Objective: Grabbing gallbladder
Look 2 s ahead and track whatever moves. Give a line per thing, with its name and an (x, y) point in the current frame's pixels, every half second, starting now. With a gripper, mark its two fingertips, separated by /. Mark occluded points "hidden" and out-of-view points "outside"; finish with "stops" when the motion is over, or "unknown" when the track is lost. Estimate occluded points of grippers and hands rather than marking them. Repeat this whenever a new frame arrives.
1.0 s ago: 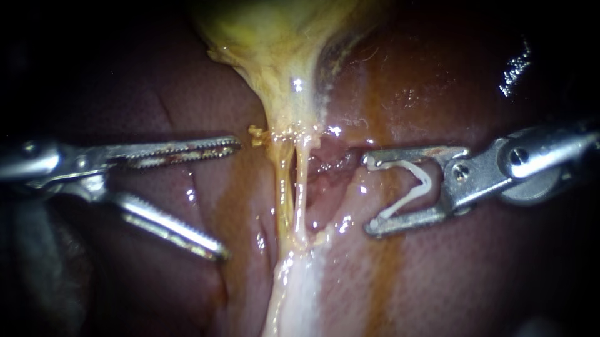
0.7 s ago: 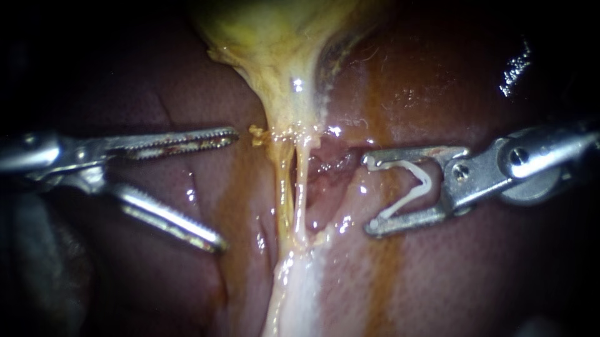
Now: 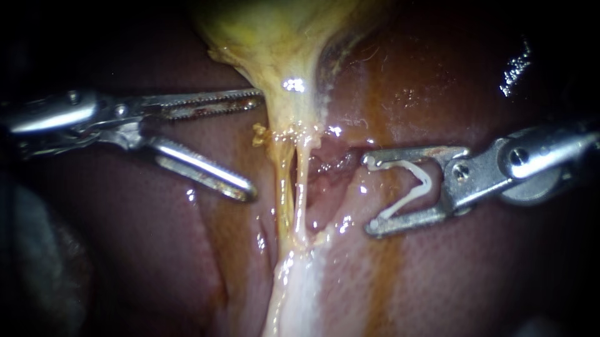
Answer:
left gripper: (262, 95)/(253, 195) (280, 119)/(277, 175) (278, 135)/(278, 150) (254, 118)/(253, 132) (240, 109)/(238, 122)

